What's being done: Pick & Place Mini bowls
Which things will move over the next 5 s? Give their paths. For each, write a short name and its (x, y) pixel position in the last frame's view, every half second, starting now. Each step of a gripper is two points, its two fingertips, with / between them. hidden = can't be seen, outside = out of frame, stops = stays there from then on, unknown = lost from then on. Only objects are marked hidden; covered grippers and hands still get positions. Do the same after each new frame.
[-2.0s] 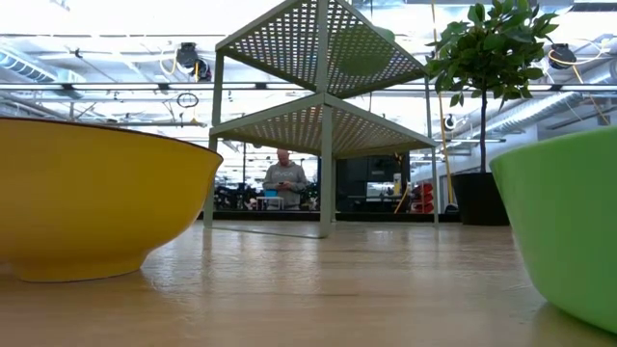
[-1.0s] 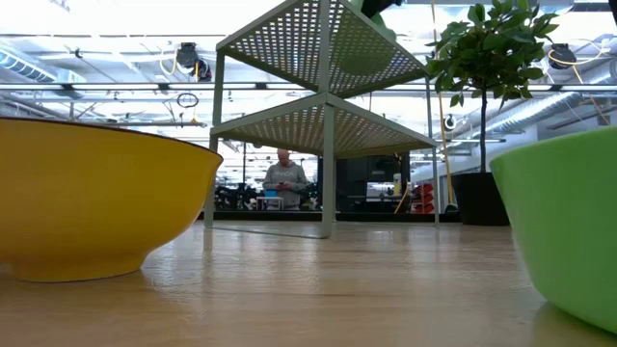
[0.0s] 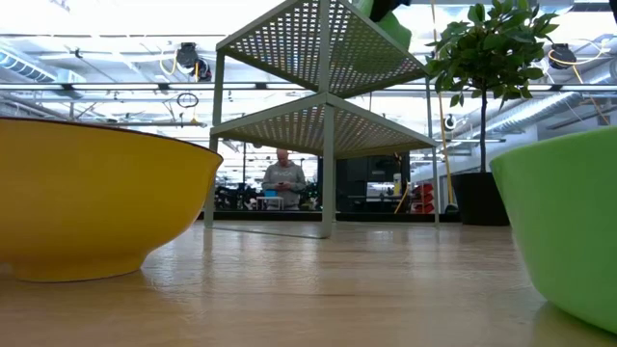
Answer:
green mini bowl: (583, 227) (583, 227) (583, 227) (583, 227) (583, 227) (583, 227) (583, 227) (574, 227) (528, 224) (482, 221) (452, 218)
robot's right gripper: (375, 20)/(375, 20) (369, 16)/(372, 21) (363, 6)/(367, 14) outside outside outside outside/(613, 49) outside/(542, 124) (597, 166)/(522, 178) (446, 189)/(432, 185) (451, 200)/(440, 195)

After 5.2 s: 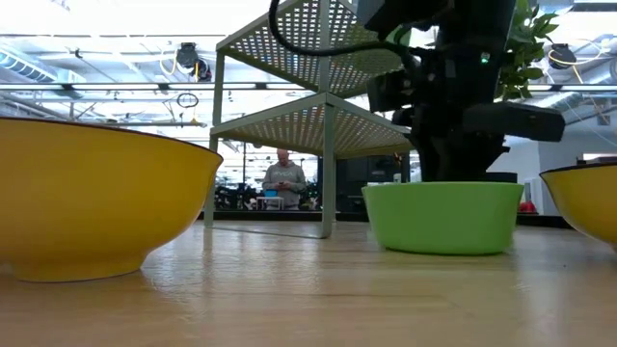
green mini bowl: (443, 217) (464, 217) (467, 217) (464, 217) stops
robot's right gripper: (455, 201)/(446, 196) (469, 178)/(462, 175) (460, 153)/(453, 152) (465, 183)/(450, 182) (465, 182)/(454, 181) (450, 158)/(442, 158) (456, 171)/(448, 173) (452, 169)/(445, 171) (454, 169)/(447, 171) (454, 169)/(448, 171) (461, 174)/(455, 176)

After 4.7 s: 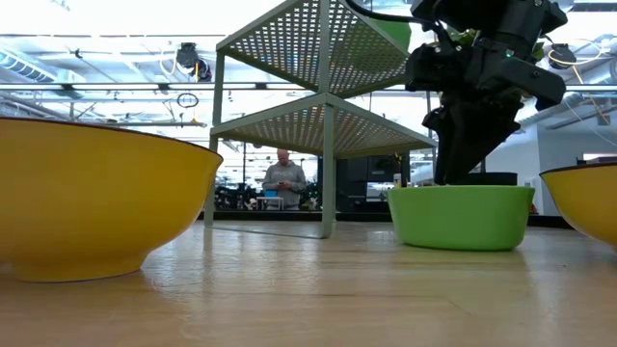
green mini bowl: (460, 217) (460, 217) (460, 217) (460, 217) (460, 217) (469, 215) (486, 217) stops
robot's right gripper: (454, 169)/(448, 171) (471, 185)/(465, 187) (471, 187)/(465, 188) (471, 187)/(465, 189) (470, 187)/(465, 189) (471, 188)/(470, 189) (474, 190)/(474, 190) (473, 189)/(473, 189) (475, 190)/(473, 191) stops

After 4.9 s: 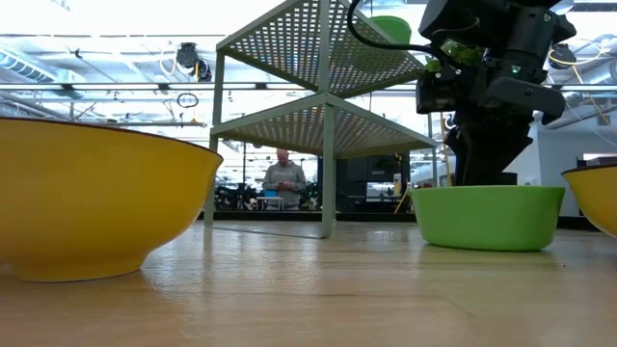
green mini bowl: (487, 217) (487, 217) (497, 210) (500, 211) (499, 218) (507, 218) (514, 202) (493, 87) hidden (349, 0) (364, 6)
yellow bowl with dark rim: (605, 200) (605, 200) (608, 197) (610, 196) (610, 196) (612, 192) (615, 184) stops
robot's right gripper: (472, 188)/(468, 190) (481, 208)/(476, 209) (476, 205)/(476, 206) (472, 179)/(470, 180) (477, 178)/(473, 181) (484, 190)/(480, 193) (484, 192)/(484, 192) (455, 81)/(455, 81) outside outside (385, 7)/(385, 7)

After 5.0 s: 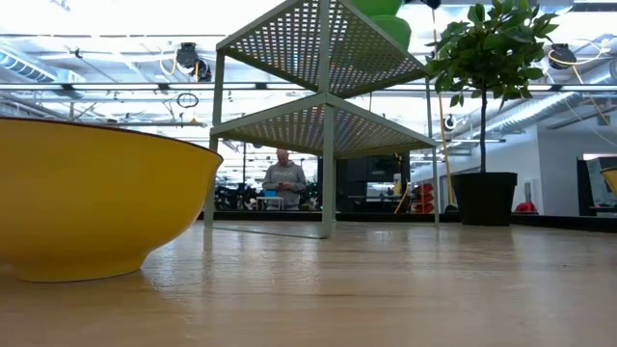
green mini bowl: (364, 6) (381, 30) (381, 40) (373, 38) (367, 37) stops
robot's right gripper: (385, 7)/(385, 7) (399, 19)/(399, 19) (394, 38)/(394, 38) (386, 45)/(389, 47) (376, 7)/(380, 12) (357, 4)/(357, 4) outside outside outside outside outside

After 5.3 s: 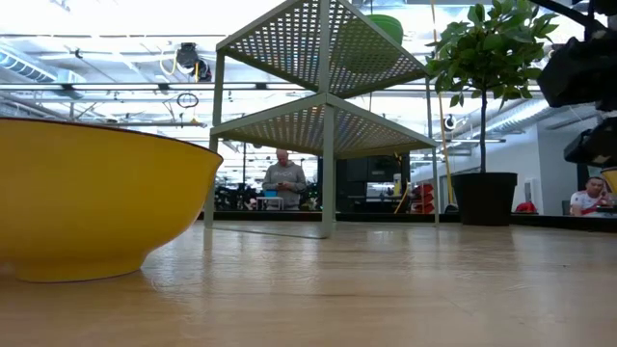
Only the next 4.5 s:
yellow bowl with dark rim: (615, 184) (615, 177) (615, 31) hidden hidden hidden hidden hidden hidden hidden

